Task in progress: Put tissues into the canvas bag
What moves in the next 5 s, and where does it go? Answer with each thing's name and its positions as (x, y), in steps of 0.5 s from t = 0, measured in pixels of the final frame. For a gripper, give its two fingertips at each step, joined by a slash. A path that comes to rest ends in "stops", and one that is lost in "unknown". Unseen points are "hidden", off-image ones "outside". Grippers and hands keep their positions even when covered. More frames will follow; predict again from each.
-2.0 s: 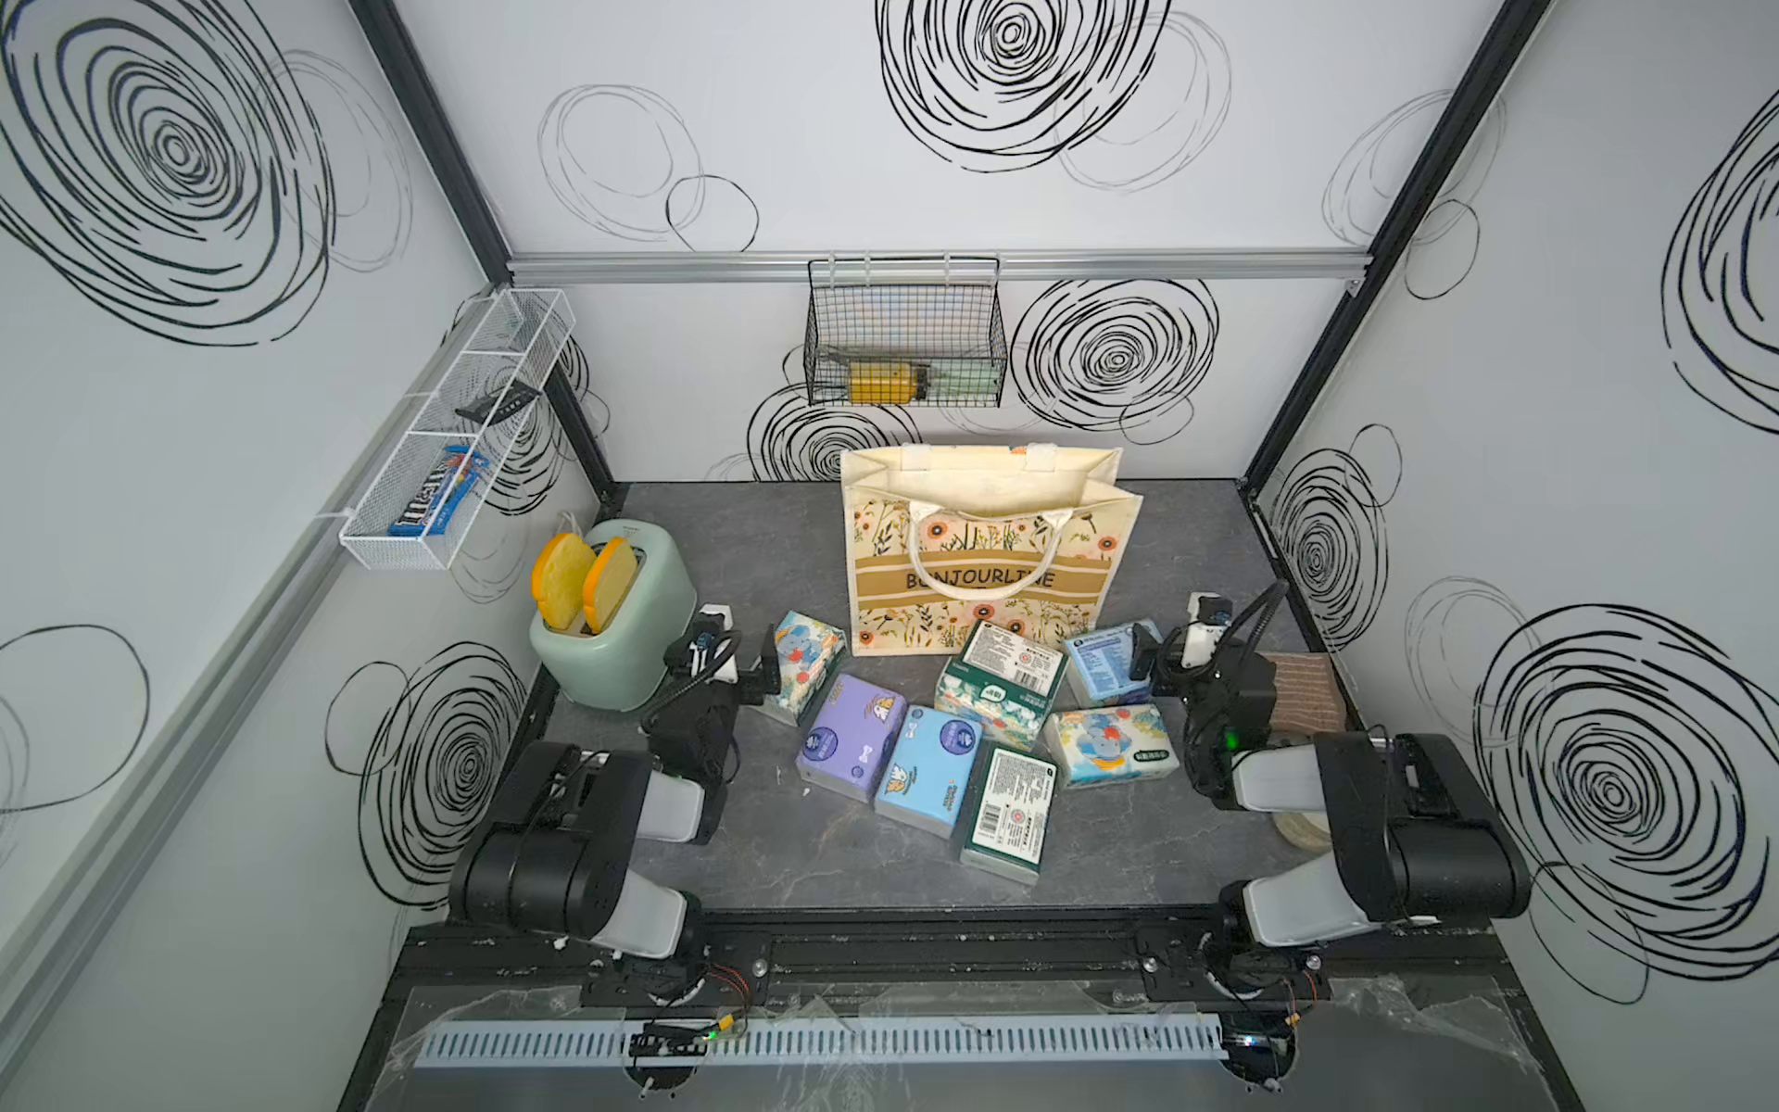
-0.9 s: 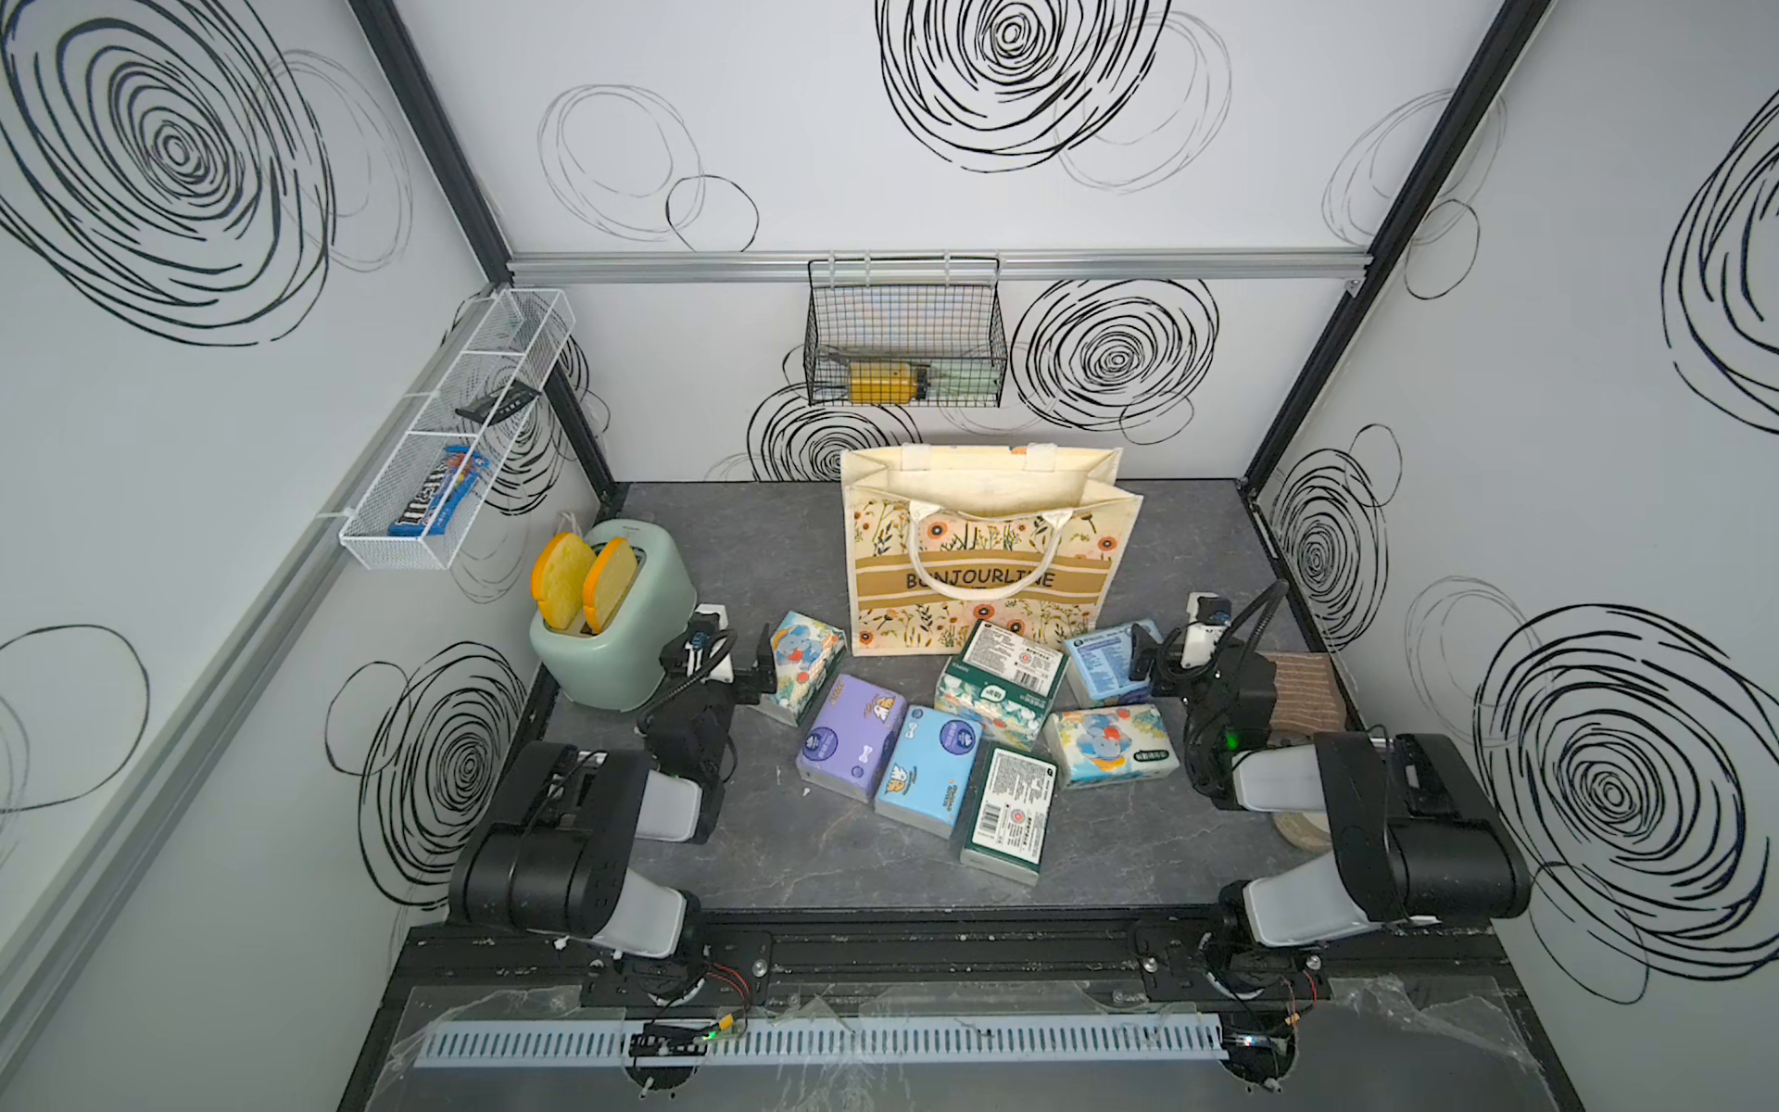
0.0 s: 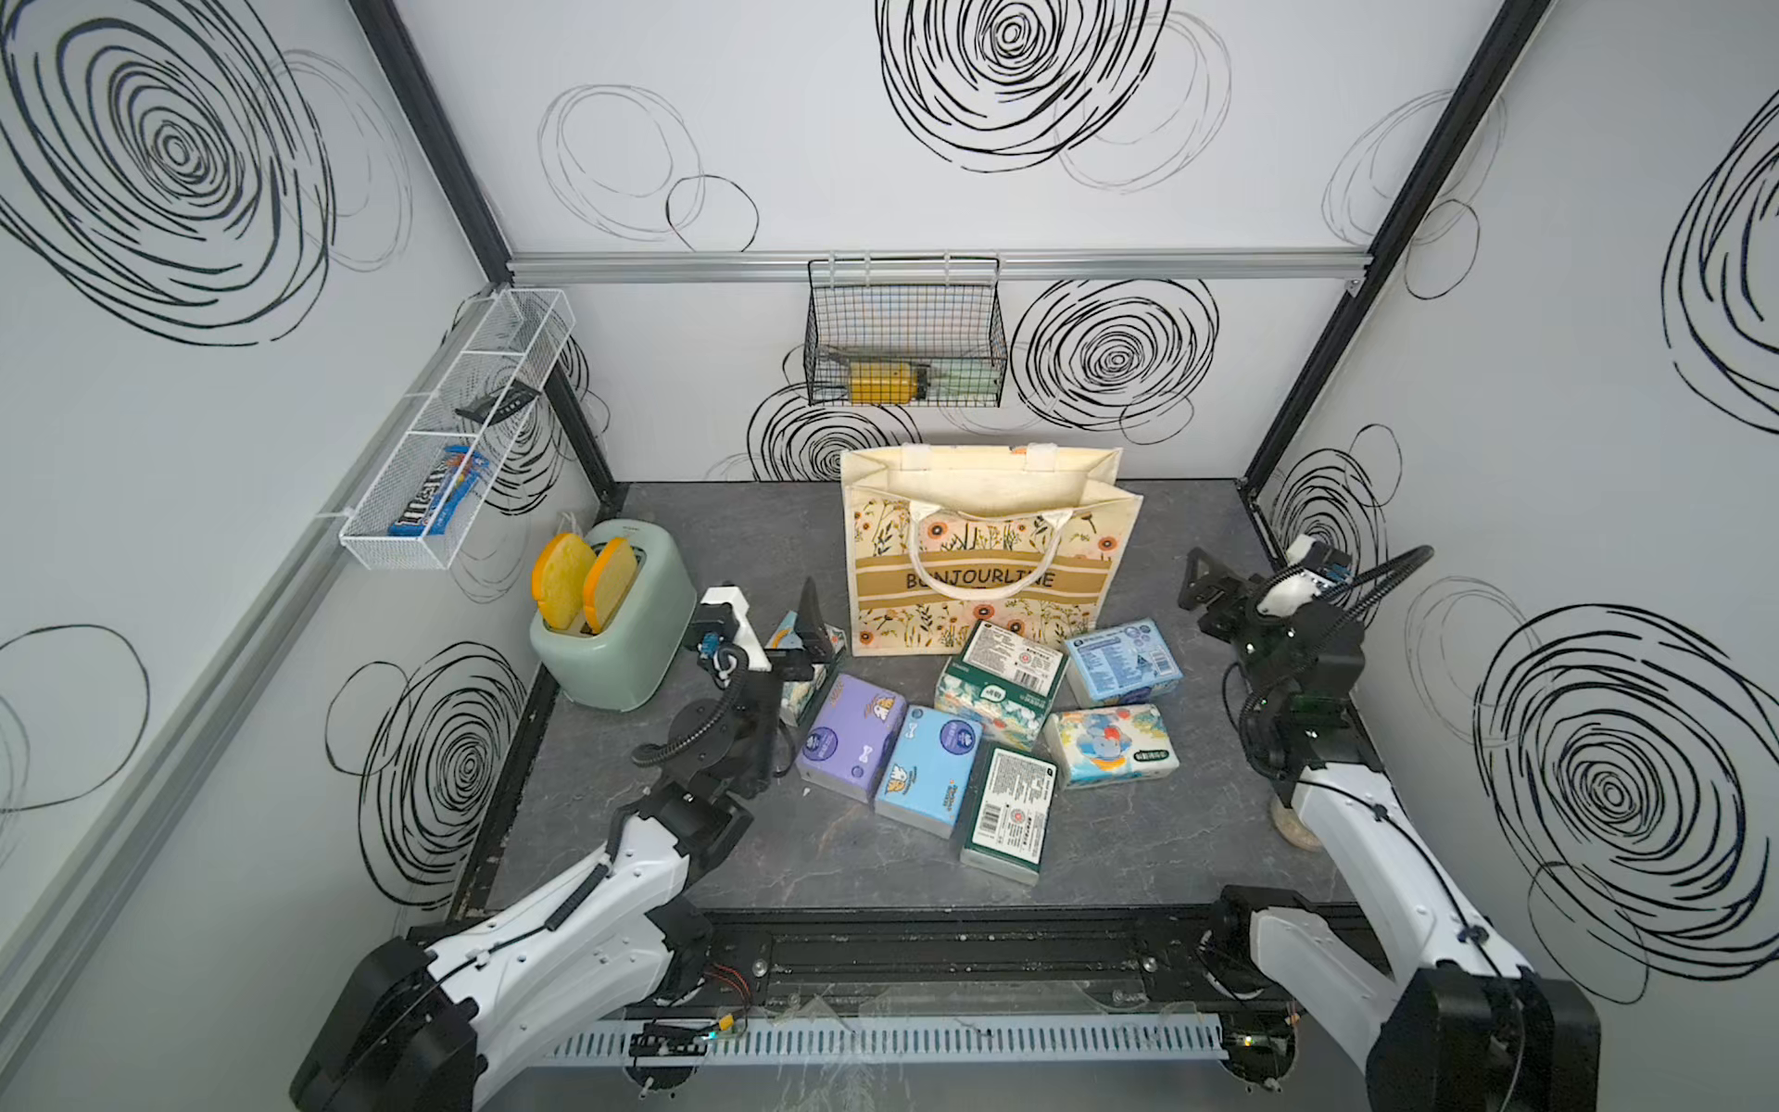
green floral tissue pack: (990, 703) (990, 703) (990, 703) (987, 703) (983, 708) (980, 711) (976, 691) (971, 581) (980, 453) (948, 434) (951, 435)
robot's left gripper: (732, 584)/(811, 581) (814, 650)/(885, 670) (828, 663)/(894, 681) (825, 662)/(891, 679) (827, 668)/(894, 685) stops
robot's right gripper: (1193, 550)/(1249, 577) (1083, 667)/(1118, 662) (978, 705)/(1032, 680) (956, 712)/(1003, 678) (961, 718)/(1000, 690) (960, 731)/(995, 704) (966, 708)/(996, 687) (972, 615)/(1005, 591) (995, 450)/(1030, 428) (963, 460)/(987, 421) (971, 461)/(985, 420)

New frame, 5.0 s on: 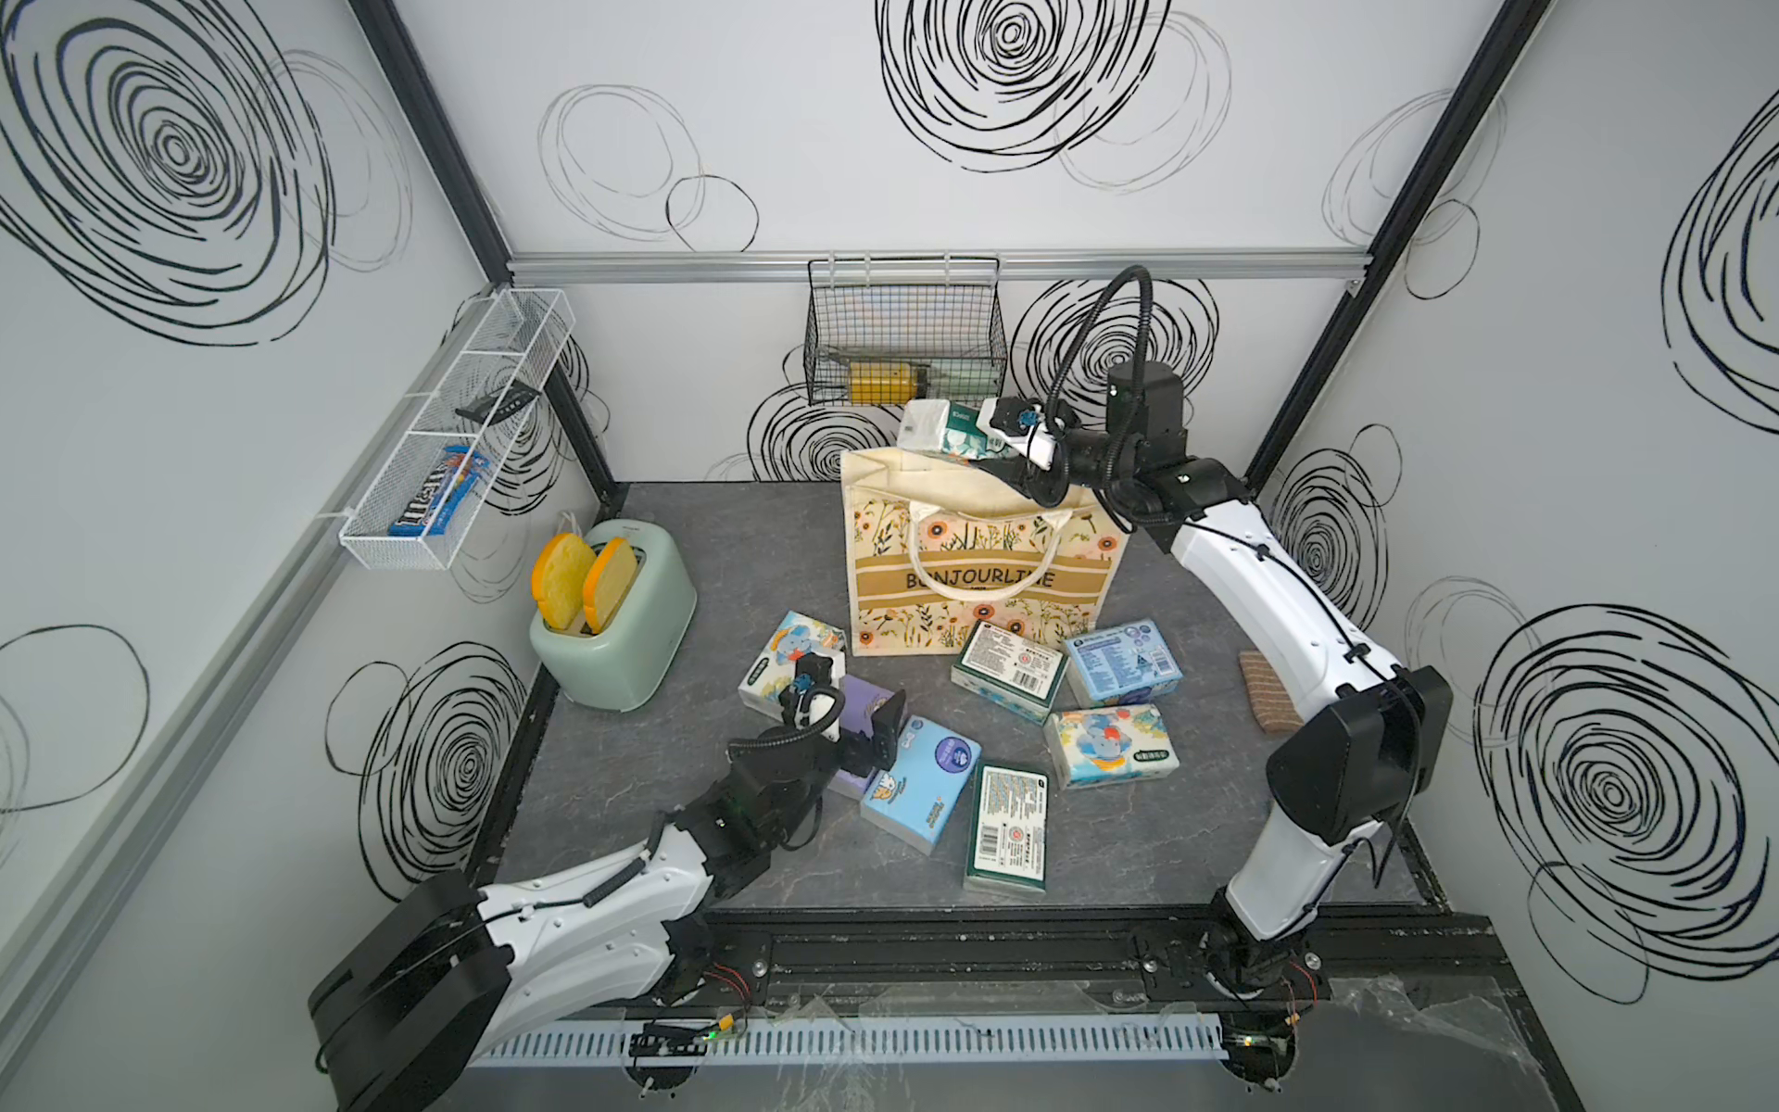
green floral tissue pack: (951, 434) (948, 459) (953, 473) (956, 484) stops
robot's left gripper: (837, 673)/(902, 692) (841, 676)/(905, 696) (843, 677)/(906, 698) (844, 678)/(907, 698) (844, 678)/(907, 698) (840, 670)/(902, 683) (793, 497)/(856, 482) (795, 498)/(857, 484) (788, 518)/(848, 506) (774, 516)/(833, 503) (775, 517)/(833, 505)
robot's right gripper: (972, 459)/(986, 418) (967, 482)/(979, 443) (967, 499)/(979, 457) (963, 517)/(978, 464) (967, 513)/(980, 469) (954, 508)/(984, 445) (1051, 543)/(1082, 559) (1036, 516)/(1042, 536) (1026, 505)/(1030, 522) stops

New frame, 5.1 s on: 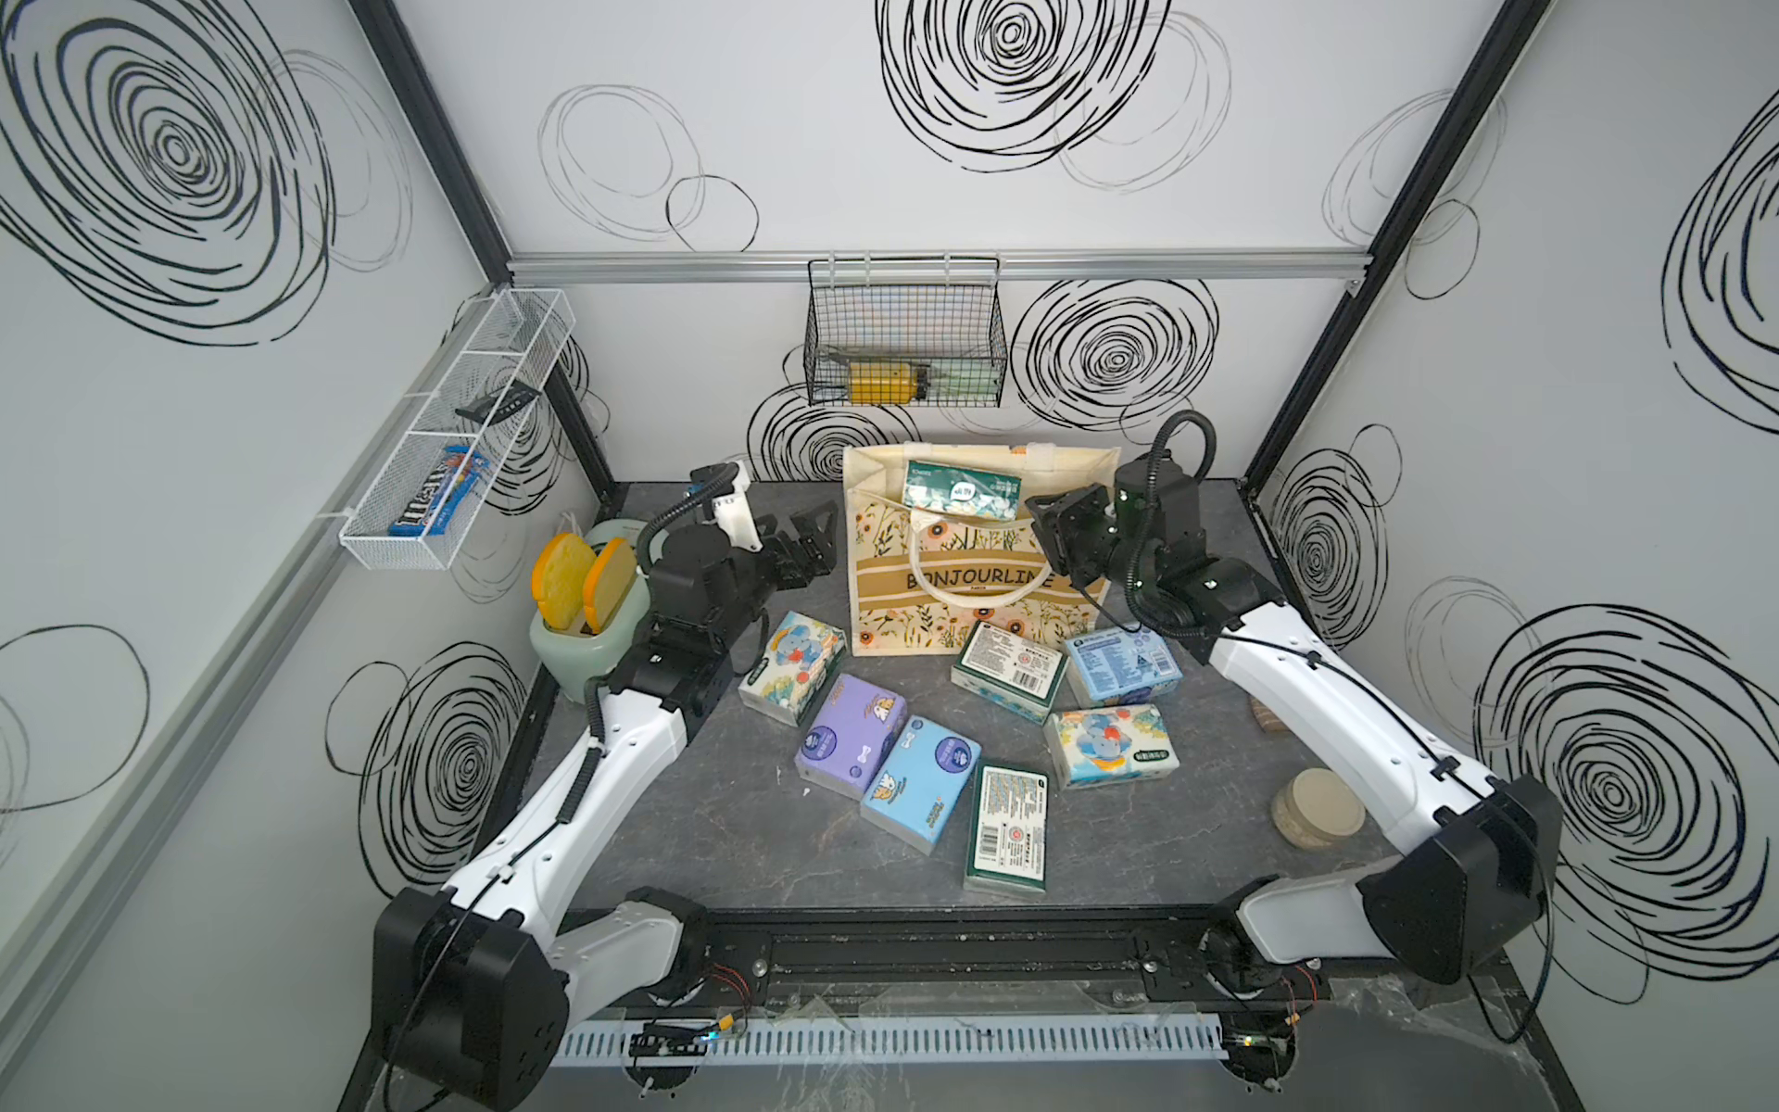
green floral tissue pack: (962, 492) (962, 492) (962, 489) (961, 490) (956, 503) hidden hidden hidden hidden hidden (950, 587)
robot's left gripper: (775, 518)/(833, 505) (777, 518)/(835, 506) (772, 518)/(829, 504) (770, 518)/(826, 504) (767, 518)/(826, 504) (785, 522)/(842, 511) (839, 374)/(891, 385) (908, 479)/(949, 500) (937, 500)/(940, 501) (917, 465)/(920, 467) (928, 504)/(930, 506)
robot's right gripper: (1031, 498)/(1037, 522) (1028, 510)/(1034, 532) (1018, 516)/(1025, 535) (1018, 514)/(1019, 516) (1037, 524)/(1037, 526) (1046, 552)/(1046, 554) (1054, 567)/(1055, 569) (1060, 577)/(1061, 579) (1059, 578)/(1059, 580) (1047, 567)/(1048, 569) (1053, 583)/(1055, 586)

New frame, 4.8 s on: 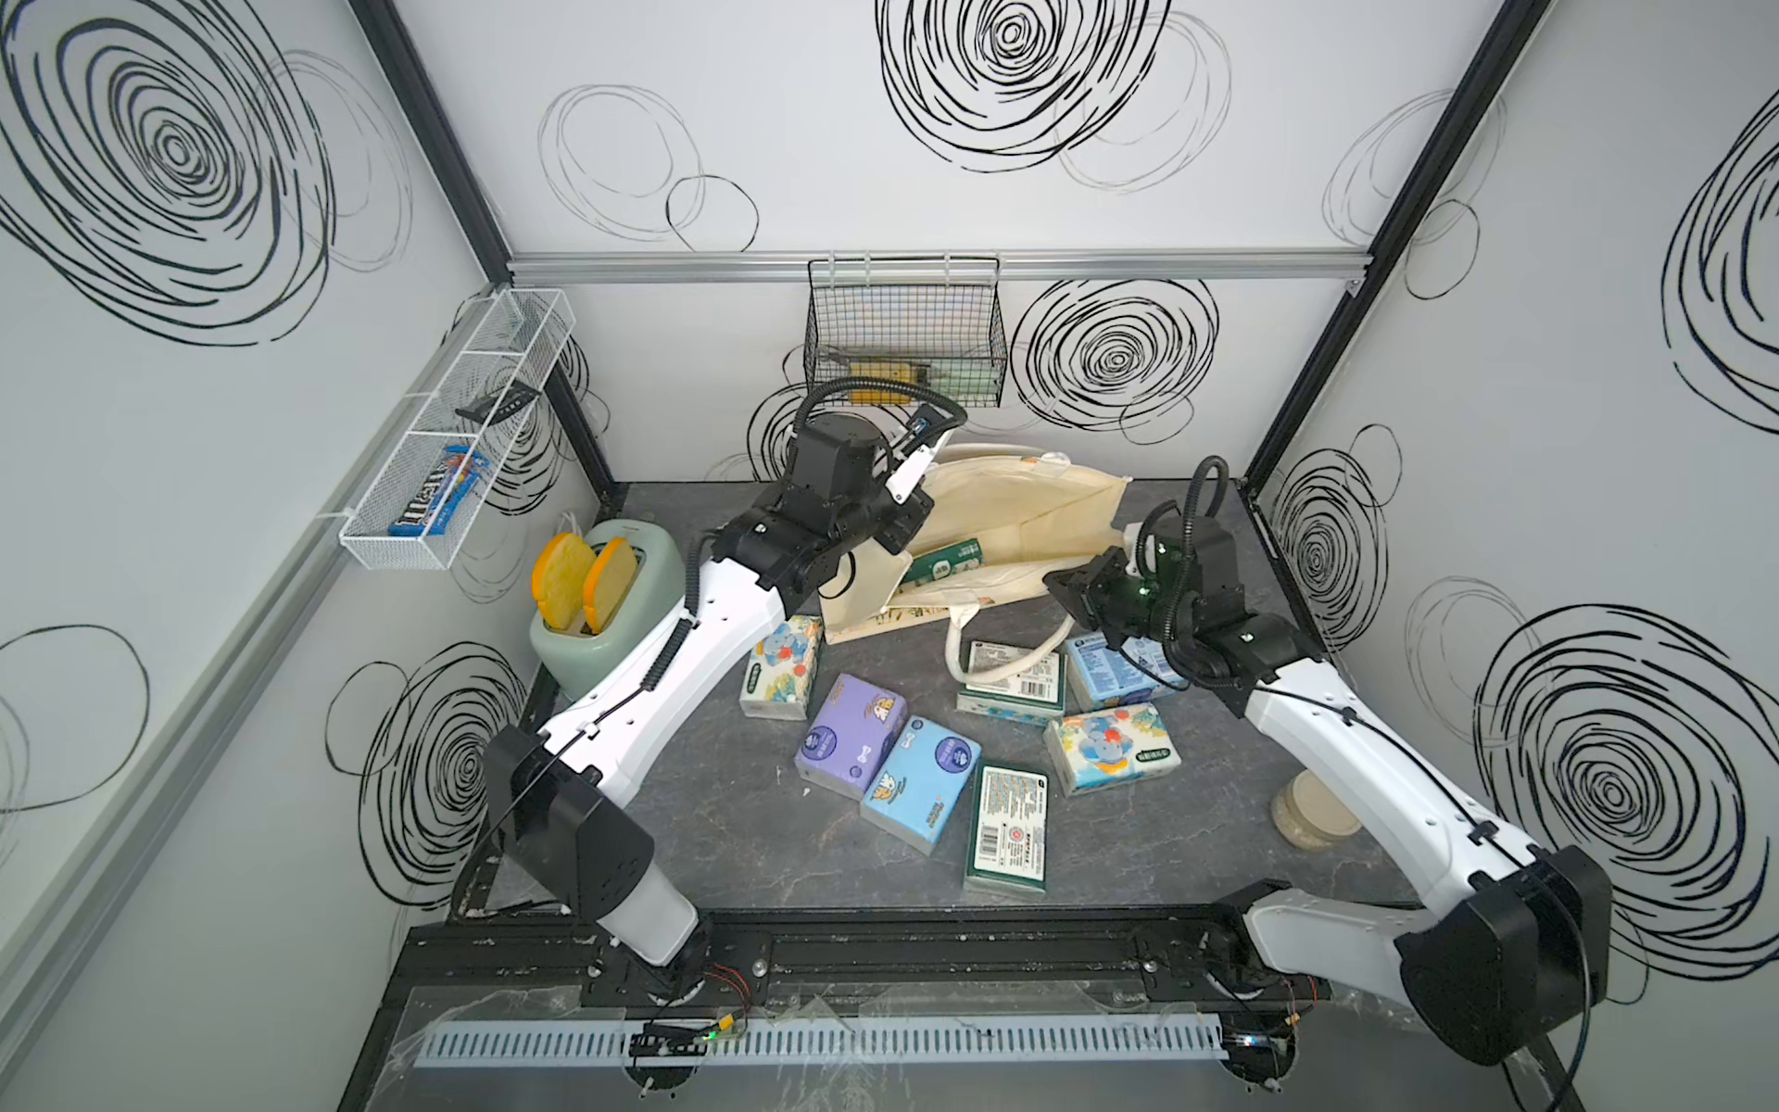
floral canvas bag: (976, 548) (998, 587) stops
green floral tissue pack: (939, 567) (965, 617) stops
green tissue pack with white label: (1009, 828) (1009, 828) (1009, 828) (1009, 828) (1009, 828) (1009, 828) (1007, 828) (1008, 828) (1007, 815) (1009, 845) (1070, 851)
robot's left gripper: (919, 476)/(922, 479) (935, 520)/(938, 522) (924, 513)/(926, 516) stops
robot's right gripper: (1048, 576)/(1049, 579) (1057, 633)/(1058, 635) (1051, 635)/(1072, 662) (1013, 763)/(1043, 756) (1041, 856)/(1074, 852) (1032, 835)/(1054, 839) (1030, 841)/(1045, 845) (1038, 842)/(1040, 843) (1042, 812)/(1043, 812) (1035, 756)/(1036, 755) (1028, 784)/(1061, 763)

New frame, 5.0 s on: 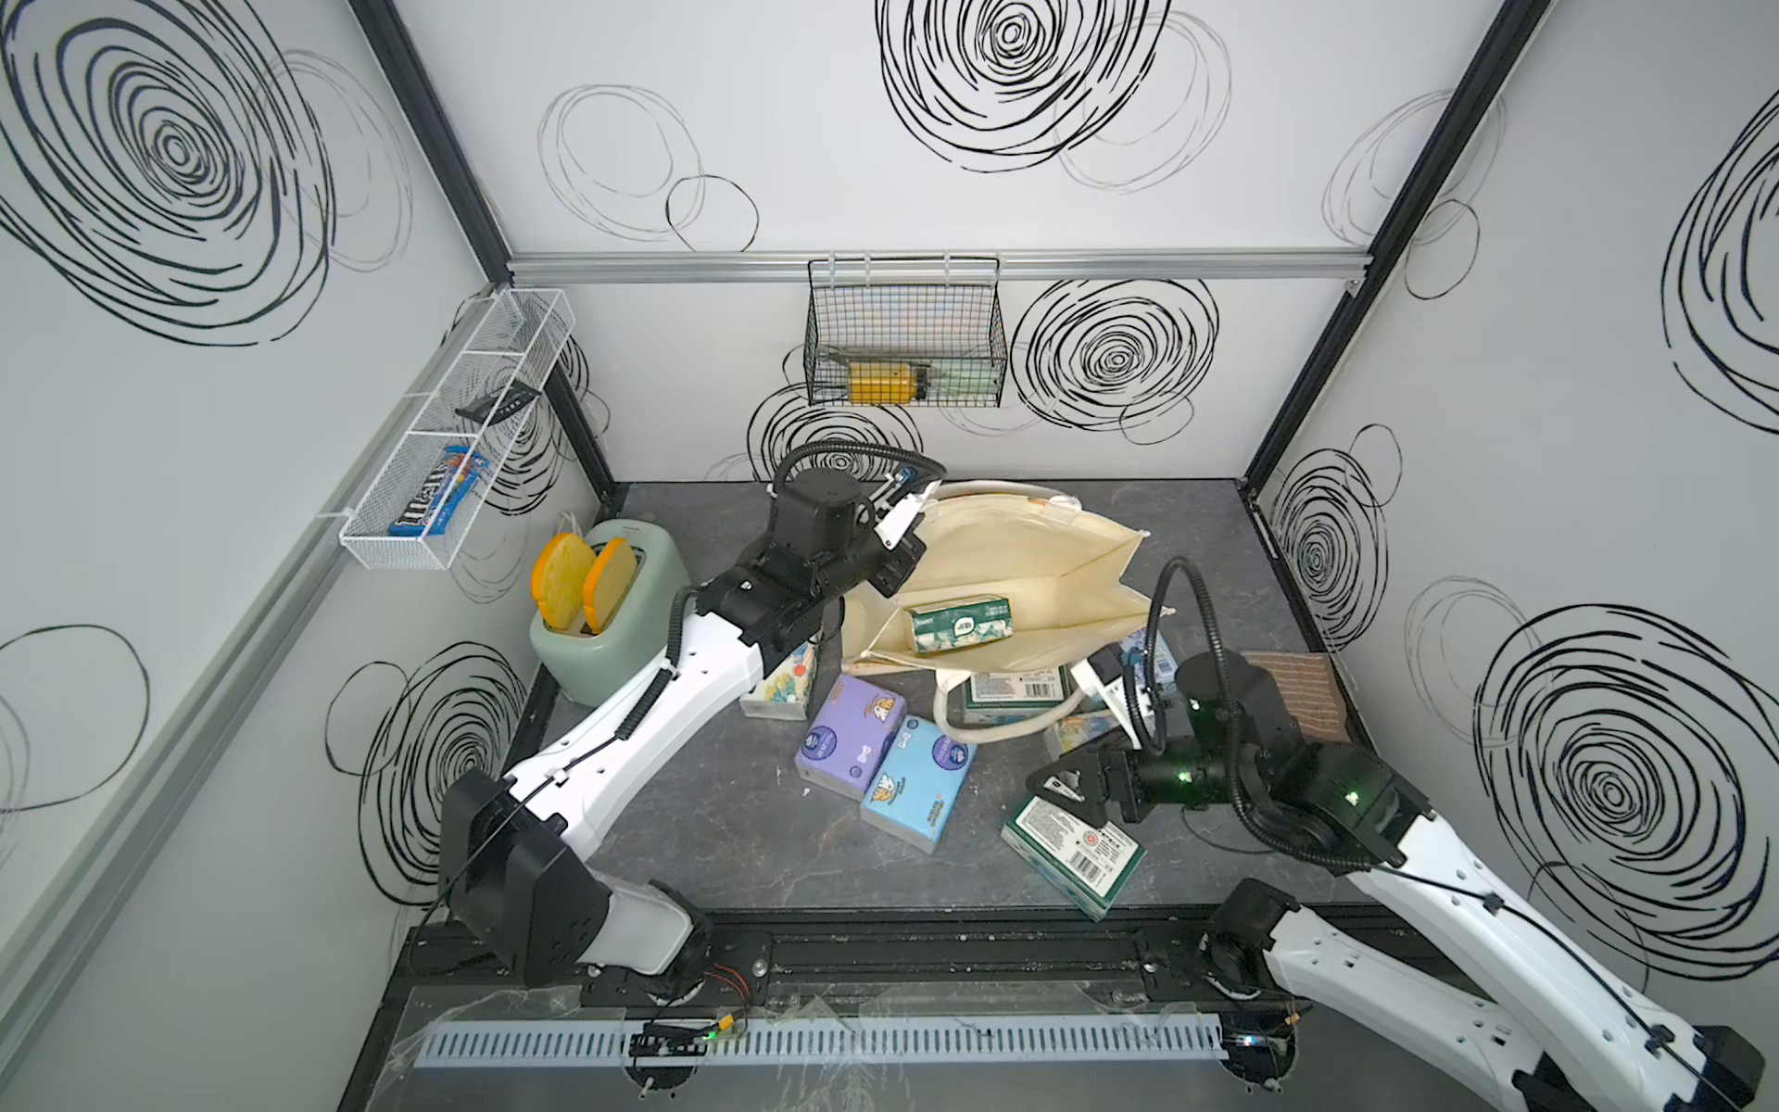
green floral tissue pack: (962, 625) (962, 625) (962, 625) (960, 623) (959, 623) (939, 594) stops
green tissue pack with white label: (1070, 851) (1070, 851) (1066, 851) (1038, 822) (1031, 812) (1029, 807) (1026, 823) (1023, 834) (1008, 852) (993, 859) (1004, 844)
robot's right gripper: (1028, 784)/(1061, 763) (1033, 865)/(1099, 837) (1030, 851)/(1100, 822) (996, 808)/(1065, 790) (997, 800)/(1058, 769) (988, 800)/(1045, 768) (980, 811)/(1039, 784) (1012, 841)/(1076, 824) (998, 869)/(1060, 836) (978, 874)/(1033, 840) (1023, 846)/(1043, 836)

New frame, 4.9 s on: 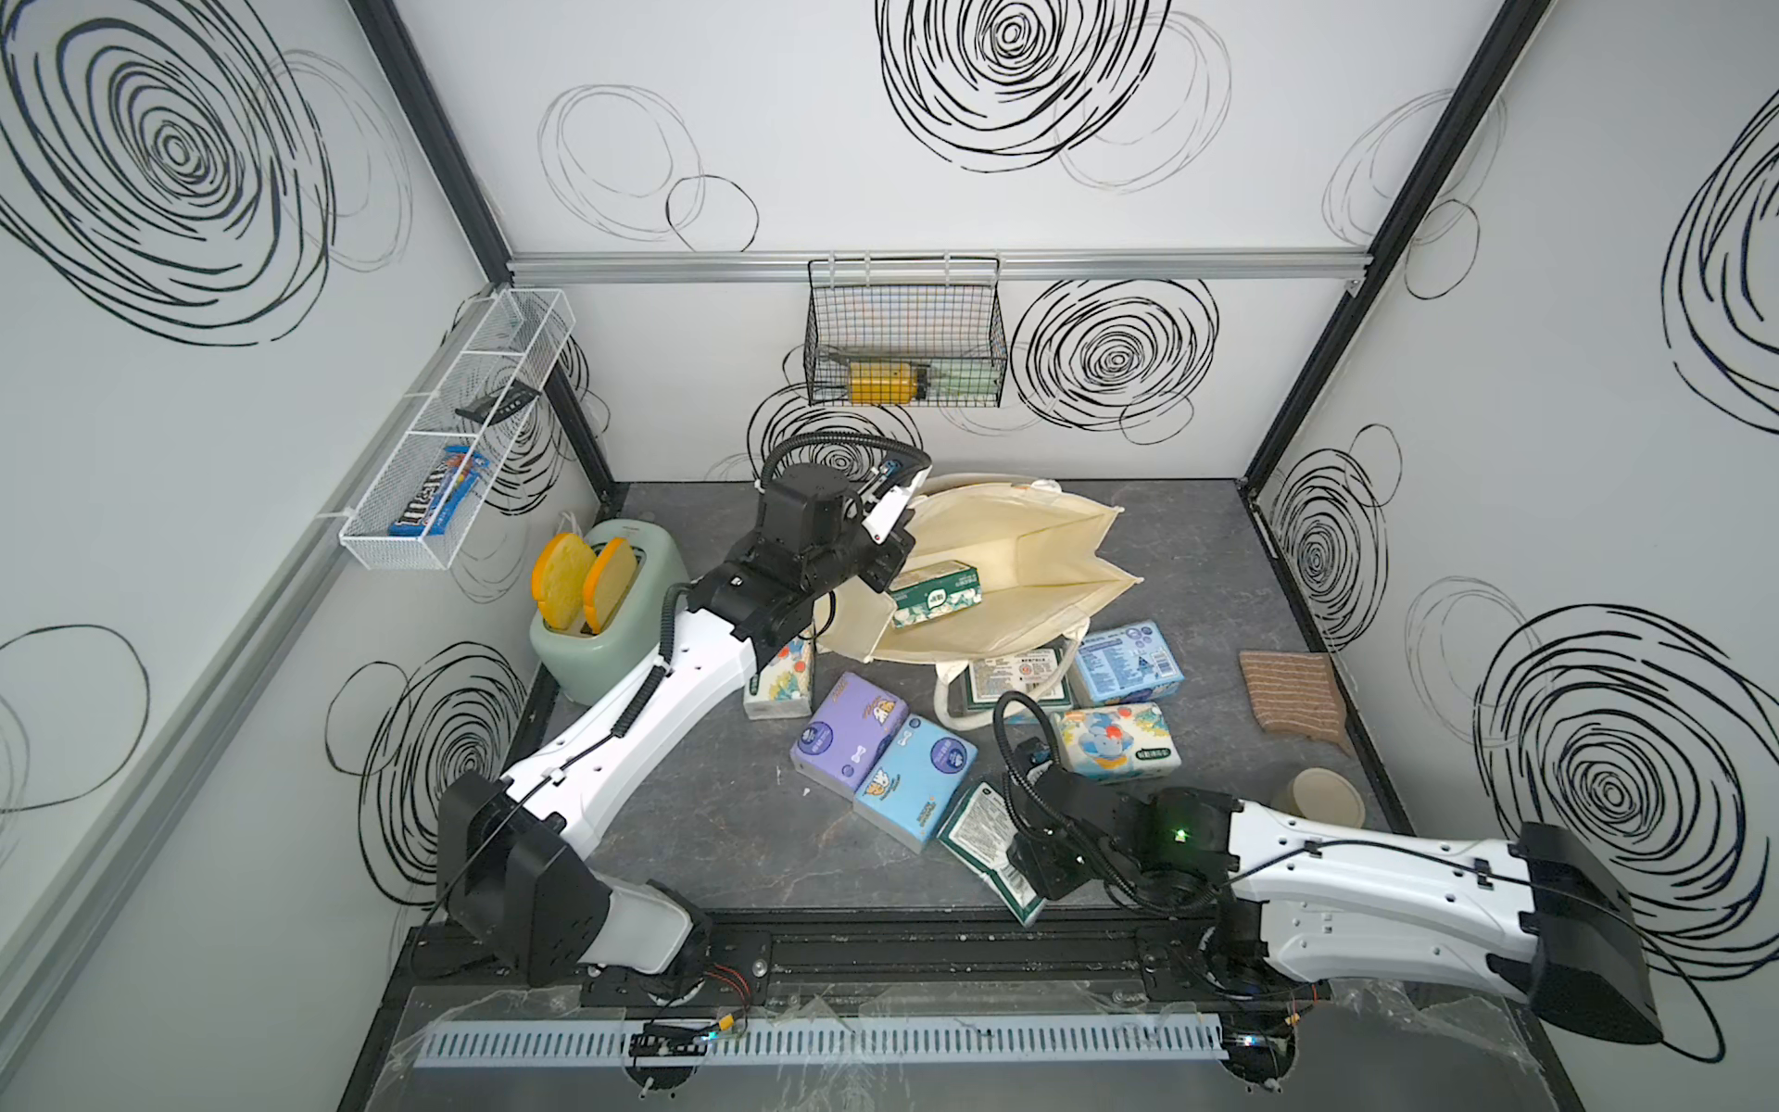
floral canvas bag: (978, 575) (978, 575) (978, 575) (978, 587) (978, 594) (975, 589) (956, 555) (947, 539) (946, 552) (930, 536) (929, 530)
green tissue pack with white label: (1001, 853) (1019, 805) (1043, 613) (1022, 599) (1014, 612) (1011, 610) (1001, 580) (998, 565) (989, 569) hidden hidden
robot's left gripper: (909, 510)/(912, 513) (910, 511)/(913, 513) (910, 511)/(913, 513) (911, 512)/(914, 514) (913, 513)/(915, 515) (908, 509)/(911, 511) (890, 471)/(896, 474) (841, 443)/(903, 457) (729, 446)/(812, 445) (749, 606)/(817, 608) (797, 706)/(845, 691)
robot's right gripper: (1011, 855)/(1043, 838) (1039, 822)/(1058, 814) (1072, 604)/(1092, 600) (1028, 583)/(1087, 572) (1064, 638)/(1115, 625) (1082, 726)/(1140, 733) (1063, 718)/(1121, 726) (1043, 689)/(1101, 685) (990, 702)/(1040, 681) (929, 546)/(980, 532) (978, 651)/(1020, 624)

